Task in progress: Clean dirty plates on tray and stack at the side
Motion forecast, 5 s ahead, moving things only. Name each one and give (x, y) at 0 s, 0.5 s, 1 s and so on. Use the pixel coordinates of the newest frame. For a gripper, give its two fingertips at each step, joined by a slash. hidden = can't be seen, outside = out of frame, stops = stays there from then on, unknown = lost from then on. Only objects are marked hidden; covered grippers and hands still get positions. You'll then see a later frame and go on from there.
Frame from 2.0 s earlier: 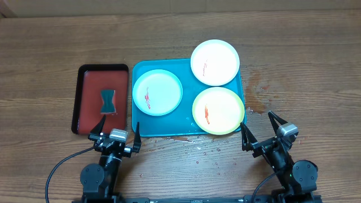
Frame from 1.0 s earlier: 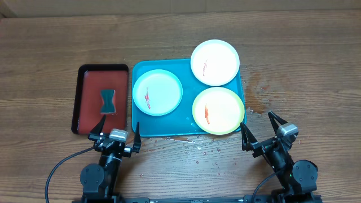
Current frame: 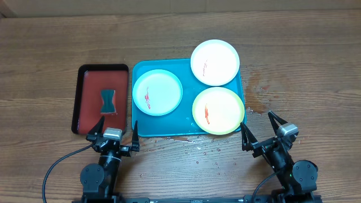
robot's left gripper: (105, 117)/(136, 122) (99, 114)/(133, 120) (95, 86)/(131, 93) (106, 67)/(139, 73) (104, 67)/(138, 72) (104, 67)/(137, 72) (103, 69)/(136, 74) (90, 80)/(122, 74) (86, 76)/(115, 69) (81, 76)/(112, 69) (88, 85)/(110, 80)
robot's right gripper: (242, 123)/(268, 113) (245, 121)/(272, 111) (254, 111)/(285, 98) (246, 85)/(276, 76) (214, 65)/(237, 61) (184, 78)/(205, 76) (179, 76)/(200, 75) (174, 90)/(191, 88) (178, 89)/(184, 89) (181, 90)/(181, 90) (181, 90)/(182, 90)

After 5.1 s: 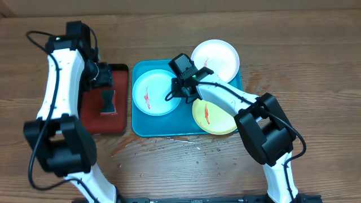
green and pink sponge: (108, 101) (108, 101) (108, 101) (111, 102) (129, 95) (148, 89) (153, 98) (157, 83) (146, 94) (149, 95) (152, 88)
robot's left gripper: (92, 89)/(110, 86) (97, 95)/(110, 92) (104, 102)/(111, 100) (108, 103)/(108, 103) (113, 76)/(113, 76) (147, 87)/(147, 87) (151, 97)/(151, 97) (158, 79)/(158, 79) (140, 90)/(141, 90) (153, 90)/(153, 90) (153, 87)/(153, 87)
robot's right gripper: (181, 90)/(182, 90) (181, 90)/(182, 90) (181, 90)/(181, 90) (181, 90)/(181, 90) (181, 90)/(182, 90) (182, 94)/(182, 94) (182, 94)/(182, 94) (182, 94)/(182, 94) (182, 95)/(182, 95) (183, 99)/(184, 99) (183, 100)/(184, 100)

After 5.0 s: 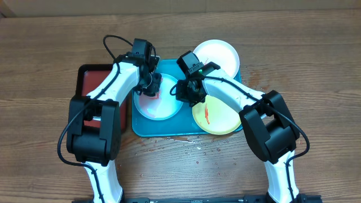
green and pink sponge: (152, 88) (149, 90) (146, 93) (152, 99) (150, 85) (158, 89) (157, 91) (157, 93) (157, 93) (151, 98) (147, 104)
robot's left gripper: (153, 87)/(153, 87) (154, 85)/(154, 85) (146, 95)/(147, 95) (159, 93)/(159, 93) (146, 82)/(146, 82) (160, 89)/(160, 89) (151, 87)/(151, 87) (159, 96)/(159, 96) (151, 92)/(151, 92) (160, 88)/(160, 88) (144, 107)/(144, 107)

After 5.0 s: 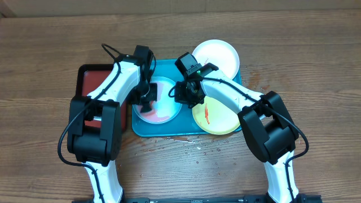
green and pink sponge: (147, 103) (152, 96) (146, 74) (131, 61) (125, 64) (116, 70) (121, 87) (128, 90) stops
light blue plate: (157, 100) (157, 99) (157, 98) (160, 97) (166, 94) (170, 88) (178, 74) (183, 61) (185, 55) (183, 55) (175, 66)
robot's left gripper: (144, 105)/(145, 105) (158, 93)/(158, 93) (145, 78)/(145, 78) (134, 54)/(134, 53) (127, 63)/(127, 63) (116, 69)/(116, 69) (122, 83)/(122, 83) (129, 86)/(129, 86) stops
robot's right gripper: (182, 101)/(182, 101) (182, 101)/(182, 101) (182, 101)/(182, 101) (183, 104)/(183, 104) (192, 92)/(192, 92) (196, 86)/(196, 86) (204, 74)/(204, 74) (205, 66)/(205, 66) (205, 60)/(205, 60) (203, 60)/(203, 60) (197, 73)/(197, 73)

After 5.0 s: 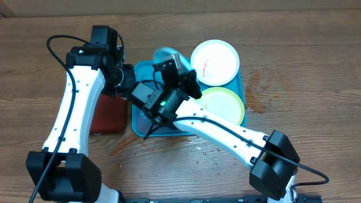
light blue plate: (175, 67) (216, 56) (245, 55) (255, 71) (266, 86) (268, 89) stops
yellow plate: (218, 111) (218, 111) (218, 111) (218, 111) (218, 111) (218, 111) (216, 110) (213, 110) (212, 110) (204, 109) (186, 106)
robot's right gripper: (196, 75)/(196, 75) (218, 72)/(218, 72) (290, 79)/(290, 79) (285, 105)/(285, 105) (280, 105)/(286, 111) (256, 114)/(263, 120) (235, 114)/(243, 117) (236, 115)/(239, 116) (237, 118)/(241, 119) (220, 116)/(220, 116) (200, 108)/(200, 108)

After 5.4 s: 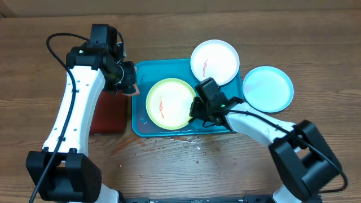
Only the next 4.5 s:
green and pink sponge: (130, 84) (135, 86) (140, 87) (146, 91) (153, 97) (155, 100) (173, 103) (165, 87) (144, 81) (134, 80)
robot's left gripper: (130, 81)/(130, 81) (130, 81)/(130, 81) (139, 82)/(139, 82) (150, 88)/(150, 88) (154, 96)/(154, 96) (156, 99)/(157, 99) (175, 103)/(175, 103) (172, 89)/(172, 89) (139, 87)/(139, 87) (138, 77)/(138, 77)
robot's right gripper: (196, 111)/(196, 111) (193, 103)/(200, 105) (194, 106)/(195, 106) stops

